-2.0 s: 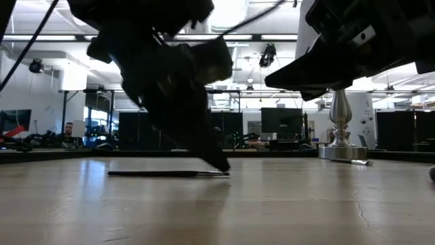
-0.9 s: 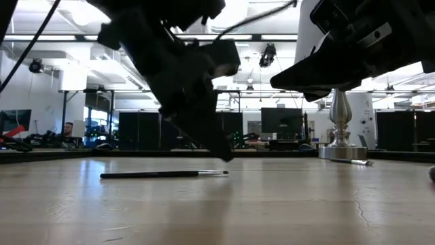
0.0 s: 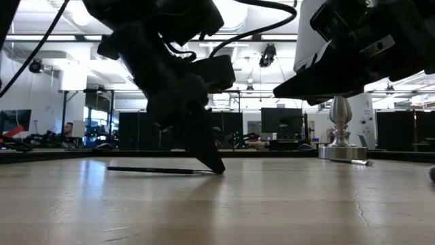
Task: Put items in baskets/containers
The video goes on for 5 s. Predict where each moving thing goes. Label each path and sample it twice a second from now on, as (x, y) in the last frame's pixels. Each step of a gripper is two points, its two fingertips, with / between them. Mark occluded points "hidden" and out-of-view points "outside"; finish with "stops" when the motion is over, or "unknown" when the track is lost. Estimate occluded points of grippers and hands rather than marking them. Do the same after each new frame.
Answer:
thin black makeup brush: (165, 171) (177, 154) (180, 127) (185, 119) (190, 114) hidden hidden hidden hidden hidden hidden
robot's left gripper: (216, 164)/(216, 164) (225, 130)/(225, 130) (218, 89)/(218, 89) (221, 80)/(221, 80) (221, 66)/(221, 66) (181, 10)/(180, 5) outside (148, 5)/(148, 5) (148, 5)/(148, 5) (148, 7)/(148, 7) (149, 18)/(149, 18)
robot's right gripper: (274, 94)/(274, 94) (268, 104)/(267, 105) (218, 118)/(221, 125) (184, 100)/(191, 109) (186, 97)/(187, 97) (233, 62)/(233, 63) (377, 32)/(377, 33) outside outside outside (363, 47)/(364, 50)

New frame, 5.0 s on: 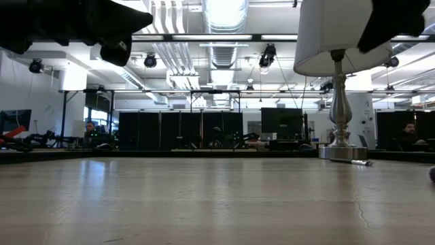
medium black and silver makeup brush: (351, 162) (351, 162) (351, 162) (345, 161) (342, 162) (340, 162) (338, 161) (334, 162) (336, 162) (342, 162) (349, 162)
robot's left gripper: (149, 18)/(149, 18) (149, 23)/(149, 23) (149, 23)/(149, 23) (149, 23)/(148, 23) (149, 23)/(149, 23) (149, 26)/(149, 26) (149, 27)/(149, 27) stops
robot's right gripper: (363, 47)/(364, 50) (355, 119)/(360, 121) (357, 148)/(366, 150) (350, 162)/(357, 166) (330, 141)/(335, 144) (330, 156)/(328, 153) (323, 164)/(319, 161) (310, 161)/(309, 158) (319, 156)/(323, 152) (315, 165)/(319, 163) (331, 142)/(342, 141)

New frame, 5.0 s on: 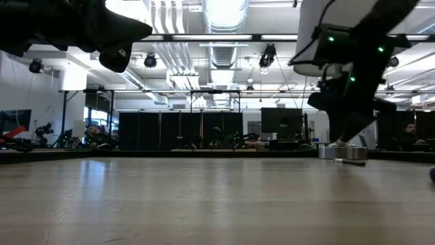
medium black and silver makeup brush: (349, 162) (350, 162) (353, 162) (362, 147) (378, 108) (393, 70) (415, 38) (429, 29) (432, 50) hidden hidden
robot's right gripper: (331, 142)/(342, 141) (330, 157)/(342, 158) (330, 165)/(337, 165) (330, 162)/(330, 162) (316, 121)/(316, 121) (335, 49)/(335, 49) outside (425, 31)/(425, 31) outside outside outside

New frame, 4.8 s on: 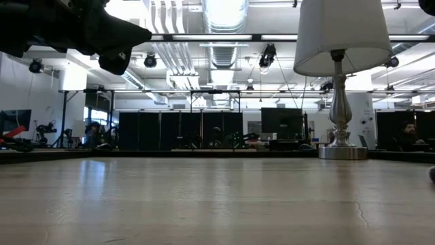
robot's left gripper: (148, 35)/(148, 35) (148, 35)/(148, 35) (148, 36)/(148, 36) (146, 47)/(146, 47) (146, 47)/(146, 47) (146, 49)/(146, 49) stops
robot's right gripper: outside (414, 7)/(414, 7) (374, 23)/(374, 23) outside (418, 103)/(410, 103) outside/(425, 143) outside outside outside/(427, 171) (431, 160)/outside (413, 177)/(424, 173)

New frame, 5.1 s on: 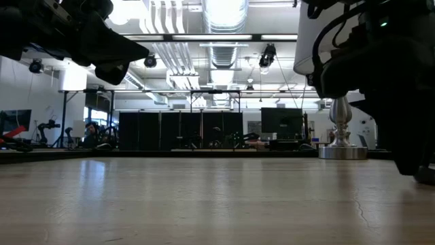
large fluffy powder brush: (430, 177) (430, 177) (421, 176) (253, 83) (152, 2) hidden (160, 2) (161, 6) (161, 8) stops
robot's left gripper: (145, 52)/(145, 52) (145, 52)/(145, 52) (145, 52)/(145, 52) (120, 25)/(120, 25) (138, 12)/(129, 1) outside (161, 4)/(159, 0) (164, 22)/(163, 19) (166, 26)/(164, 24) (165, 28)/(164, 25) (166, 32)/(163, 25)
robot's right gripper: (415, 177)/(427, 172) (422, 177)/(434, 174) (396, 179)/(397, 179) (228, 55)/(228, 55) outside outside outside outside outside outside outside

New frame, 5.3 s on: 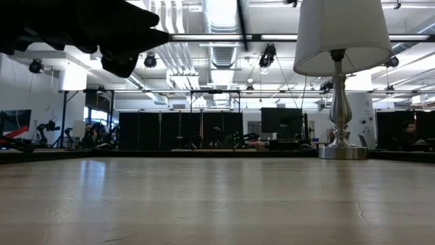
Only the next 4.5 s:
robot's left gripper: (165, 36)/(157, 23) (159, 36)/(150, 24) (158, 40)/(149, 29) (157, 41)/(149, 30) (157, 41)/(149, 30) (162, 42)/(158, 36) (159, 43)/(159, 43) (159, 45)/(159, 45) (159, 46)/(159, 46) (156, 55)/(156, 55)
robot's right gripper: outside outside (421, 32)/(418, 34) outside outside outside outside outside outside (429, 46)/(429, 46)

